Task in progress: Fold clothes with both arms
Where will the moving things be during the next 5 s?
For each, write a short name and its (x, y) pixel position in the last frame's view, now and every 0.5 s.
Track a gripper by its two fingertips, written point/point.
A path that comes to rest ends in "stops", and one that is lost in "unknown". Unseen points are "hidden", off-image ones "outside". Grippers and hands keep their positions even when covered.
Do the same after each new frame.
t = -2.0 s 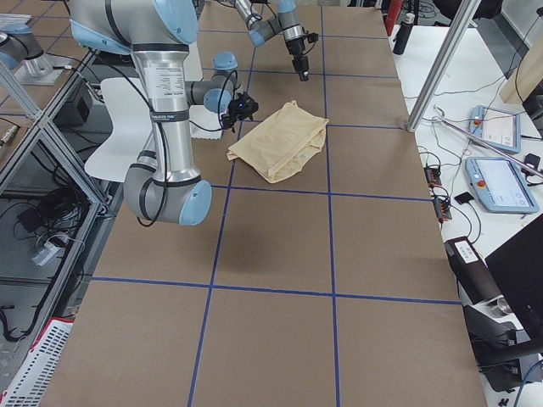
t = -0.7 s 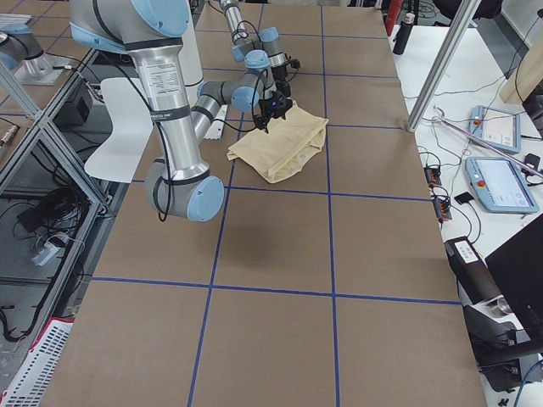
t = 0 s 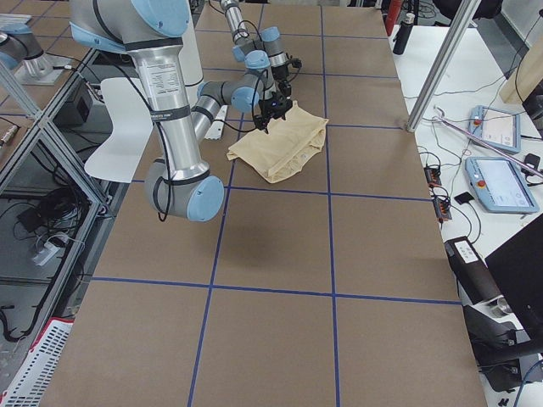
cream-yellow shirt: (281, 142) (293, 134) (304, 126) stops
robot's left gripper: (290, 105)/(290, 105) (312, 98)/(312, 98) (344, 96)/(344, 97) (356, 96)/(357, 98) (351, 87)/(352, 89) (345, 84)/(346, 85) stops
robot's right gripper: (284, 121)/(268, 133) (284, 122)/(268, 135) (286, 123)/(270, 135) (288, 120)/(273, 132) (285, 119)/(270, 132) (272, 129)/(256, 140) (269, 136)/(254, 146) (271, 134)/(257, 143) (271, 135)/(257, 144) (271, 136)/(258, 145) (268, 138)/(262, 143)

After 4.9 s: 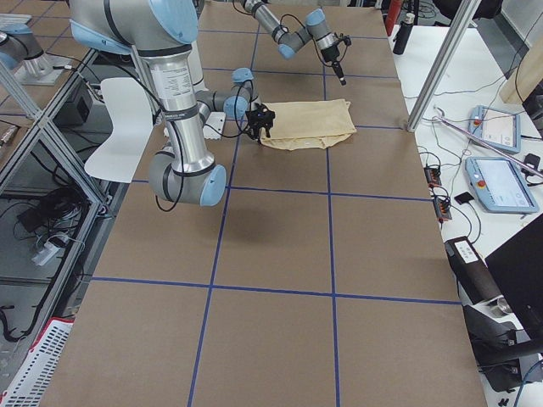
robot's left gripper: (344, 84)/(345, 85) (344, 84)/(345, 85) (329, 85)/(331, 86) (285, 88)/(288, 88) (260, 98)/(263, 99) (256, 103)/(258, 103) (255, 104)/(257, 104) (256, 103)/(256, 103) (254, 92)/(254, 92) (281, 81)/(281, 81) (318, 86)/(318, 86)
robot's right gripper: (270, 137)/(260, 144) (266, 139)/(265, 139) (262, 135)/(261, 135) (253, 134)/(252, 134) (251, 135)/(251, 135) (251, 134)/(250, 135) (251, 134)/(250, 135) (251, 134)/(250, 135) (251, 131)/(251, 131) (280, 125)/(280, 125) (312, 122)/(311, 123)

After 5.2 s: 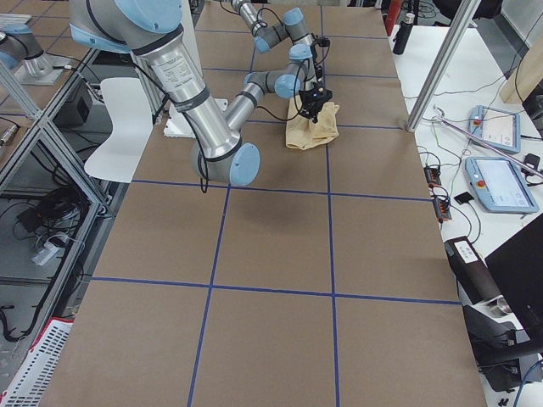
robot's left gripper: (325, 88)/(326, 88) (344, 93)/(344, 93) (357, 81)/(363, 84) (362, 59)/(363, 65) (361, 26)/(357, 34) (356, 3)/(350, 12) (344, 1)/(337, 9) (336, 1)/(330, 9) stops
robot's right gripper: (320, 124)/(320, 124) (342, 129)/(341, 130) (370, 128)/(362, 139) (380, 155)/(375, 172) (385, 195)/(387, 216) (375, 227)/(382, 253) (356, 232)/(363, 259) (350, 239)/(357, 266) (339, 237)/(346, 264) (335, 241)/(341, 268) (335, 244)/(340, 271)

